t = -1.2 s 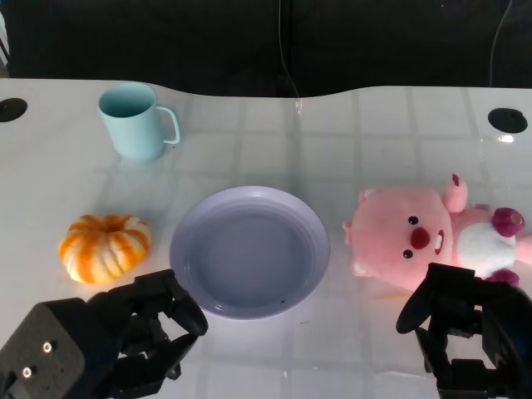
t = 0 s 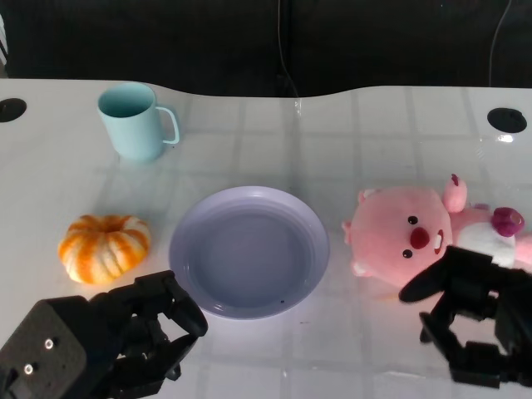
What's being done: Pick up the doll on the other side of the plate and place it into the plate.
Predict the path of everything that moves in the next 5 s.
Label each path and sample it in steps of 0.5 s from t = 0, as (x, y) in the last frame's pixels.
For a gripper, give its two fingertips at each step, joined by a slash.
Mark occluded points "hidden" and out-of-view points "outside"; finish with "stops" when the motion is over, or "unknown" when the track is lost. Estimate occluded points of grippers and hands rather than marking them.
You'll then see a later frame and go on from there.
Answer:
pink plush doll: (434, 239) (434, 239) (434, 239) (436, 237) (437, 228) (434, 218) (430, 215) (418, 216) (399, 216) (345, 191) (296, 213)
left gripper: (202, 332)/(192, 337) (204, 333)/(195, 339) (206, 337)/(196, 342) (206, 338)/(196, 343) (206, 340)/(196, 345) (205, 346)/(195, 351) (209, 350)/(199, 355) (208, 353)/(197, 358) (201, 357)/(190, 362) (210, 361)/(199, 366) (217, 361)/(205, 366)
right gripper: (402, 298)/(422, 315) (439, 226)/(449, 304) (458, 202)/(467, 306) (455, 208)/(467, 293) (461, 207)/(468, 272) (459, 198)/(467, 253) (453, 197)/(465, 247) (441, 196)/(456, 245) (425, 191)/(439, 241) (372, 163)/(387, 218) (322, 177)/(345, 234)

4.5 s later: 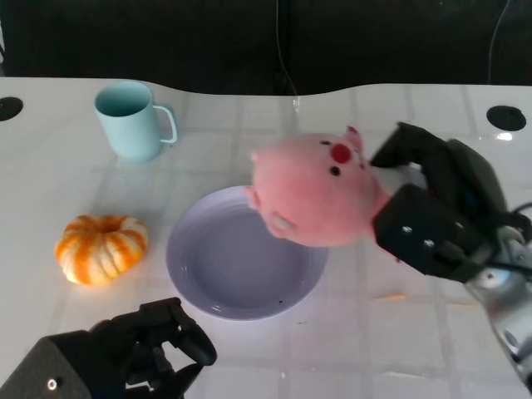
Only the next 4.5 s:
pink plush doll: (345, 191) (296, 213) (248, 235) (229, 243) stops
left gripper: (210, 361)/(199, 366) (217, 361)/(205, 366) (223, 362)/(211, 366) (227, 363)/(216, 368) (229, 364)/(219, 369) (233, 365)/(222, 370) (212, 354)/(201, 360) (202, 353)/(190, 357) stops
right gripper: (372, 163)/(387, 218) (322, 177)/(345, 234) (271, 191)/(303, 251) (262, 197)/(297, 270) (279, 196)/(314, 291) (332, 273)/(362, 313) (383, 335)/(410, 340) (396, 351)/(420, 347) (399, 347)/(423, 342) (399, 344)/(423, 340)

